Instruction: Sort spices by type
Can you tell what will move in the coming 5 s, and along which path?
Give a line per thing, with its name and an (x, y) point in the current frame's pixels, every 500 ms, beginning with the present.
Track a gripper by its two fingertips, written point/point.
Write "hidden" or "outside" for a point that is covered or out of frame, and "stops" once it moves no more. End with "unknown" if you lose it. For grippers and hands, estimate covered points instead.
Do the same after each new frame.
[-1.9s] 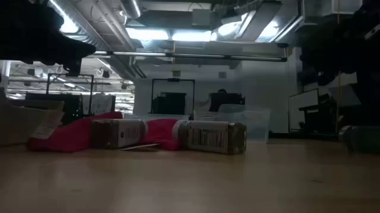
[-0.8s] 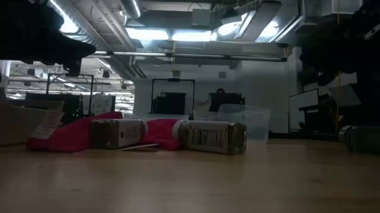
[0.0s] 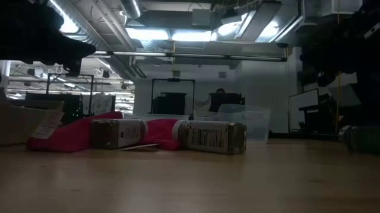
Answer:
left gripper: (96, 49)/(88, 38) (96, 49)/(88, 38) (100, 53)/(93, 44) stops
right gripper: (297, 75)/(300, 57) (297, 75)/(300, 57) (297, 74)/(294, 58) (300, 69)/(302, 53) (303, 64)/(309, 47) (321, 87)/(337, 75) (340, 110)/(365, 103) (343, 121)/(372, 117) (344, 129)/(374, 127) (344, 137)/(375, 138) (338, 141)/(365, 143)

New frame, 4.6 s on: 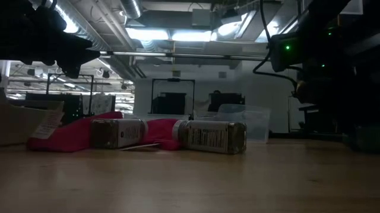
green herb spice jar: (368, 139) (363, 138) (357, 137) (355, 137) (347, 129) (302, 113) (258, 97) (221, 88) (217, 103) (213, 109) (209, 114)
right gripper: (344, 139)/(375, 140) (336, 141)/(363, 143) (328, 144)/(350, 147) (325, 143)/(336, 149) (312, 133)/(322, 138) (276, 112)/(286, 115) (240, 92)/(250, 92) (210, 78)/(220, 77) (207, 91)/(217, 91) (202, 100)/(212, 101) (197, 109)/(207, 111)

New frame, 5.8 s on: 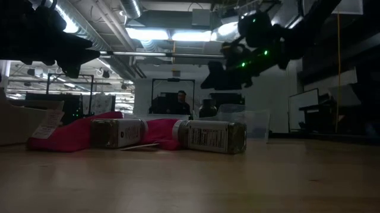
right gripper: (201, 87)/(216, 89) (231, 59)/(220, 48) (277, 34)/(256, 24) (309, 45)/(303, 28) (335, 54)/(341, 39) (362, 62)/(379, 50) outside outside outside outside (252, 53)/(262, 56)

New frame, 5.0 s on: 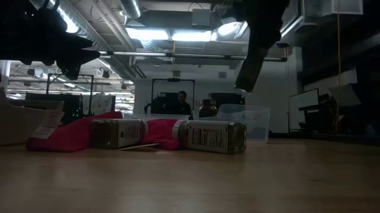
dark spice jar with silver lid: (251, 70) (245, 88) (239, 106) (236, 118) stops
right gripper: (252, 53)/(262, 56) (245, 73)/(254, 75) (237, 92)/(245, 93) (231, 104)/(240, 105) (230, 104)/(239, 105) (229, 104)/(237, 105) (229, 104)/(236, 105) (229, 104)/(236, 105) (229, 104)/(236, 105) (227, 102)/(232, 104) (258, 68)/(253, 65)

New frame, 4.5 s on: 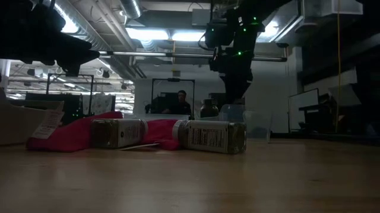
left gripper: (100, 54)/(91, 45) (100, 54)/(91, 45) (100, 54)/(91, 45) (100, 54)/(91, 45) (100, 50)/(92, 38) (99, 38)/(92, 25) (91, 33)/(84, 18) outside outside outside outside
right gripper: (227, 102)/(232, 104) (258, 68)/(253, 65) (288, 35)/(275, 27) (291, 51)/(287, 35) (295, 61)/(297, 45) (286, 60)/(281, 44) (279, 60)/(279, 38) (275, 63)/(283, 37) (275, 62)/(288, 36) (280, 69)/(295, 45) (283, 73)/(297, 58)

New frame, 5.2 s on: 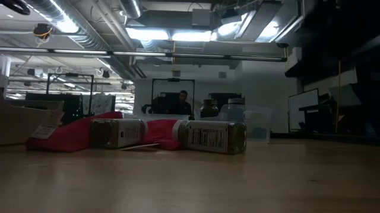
right gripper: (284, 74)/(298, 64) (289, 84)/(299, 80) (290, 86)/(299, 85) (290, 85)/(299, 83) (291, 85)/(299, 83) (292, 86)/(300, 85) stops

